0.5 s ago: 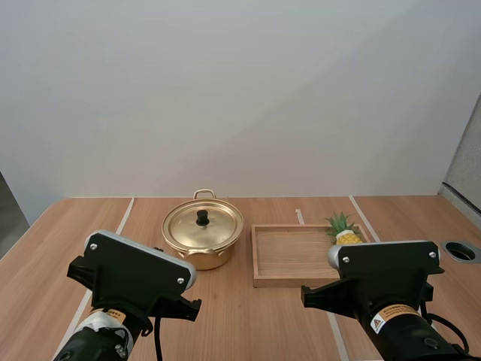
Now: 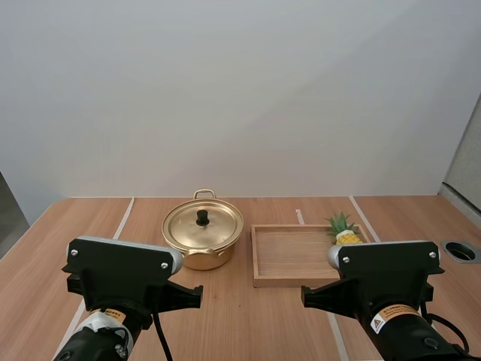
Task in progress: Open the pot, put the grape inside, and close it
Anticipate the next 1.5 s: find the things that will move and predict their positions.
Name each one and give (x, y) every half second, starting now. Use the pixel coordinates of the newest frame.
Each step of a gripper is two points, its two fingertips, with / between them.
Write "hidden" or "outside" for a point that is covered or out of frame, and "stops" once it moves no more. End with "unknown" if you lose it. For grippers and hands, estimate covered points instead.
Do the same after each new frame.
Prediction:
robot's left gripper: (157, 255)/(157, 255) (144, 258)/(144, 258) stops

